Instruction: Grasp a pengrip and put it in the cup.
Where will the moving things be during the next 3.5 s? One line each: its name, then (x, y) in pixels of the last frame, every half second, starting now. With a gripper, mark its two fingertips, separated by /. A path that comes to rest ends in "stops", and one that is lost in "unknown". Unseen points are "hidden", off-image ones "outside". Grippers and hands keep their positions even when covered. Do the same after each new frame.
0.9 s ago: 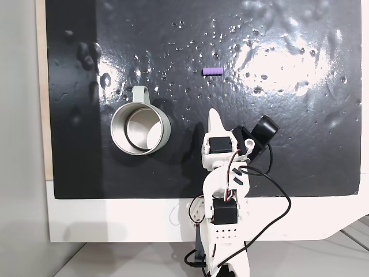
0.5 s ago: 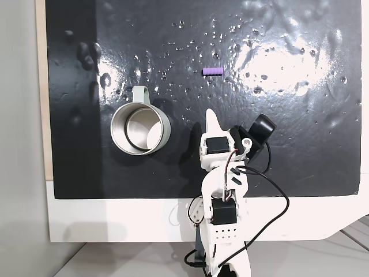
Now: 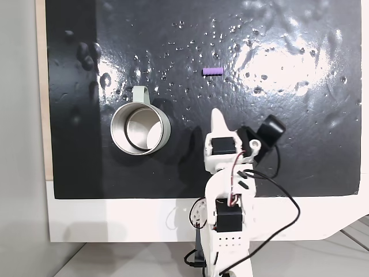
gripper: (220, 110)/(220, 110) (234, 94)/(236, 86) (225, 81)/(227, 66) (221, 80)/(223, 66) (215, 74)/(216, 63) (215, 77)/(215, 76) (229, 71)/(229, 70) (192, 89)/(191, 88)

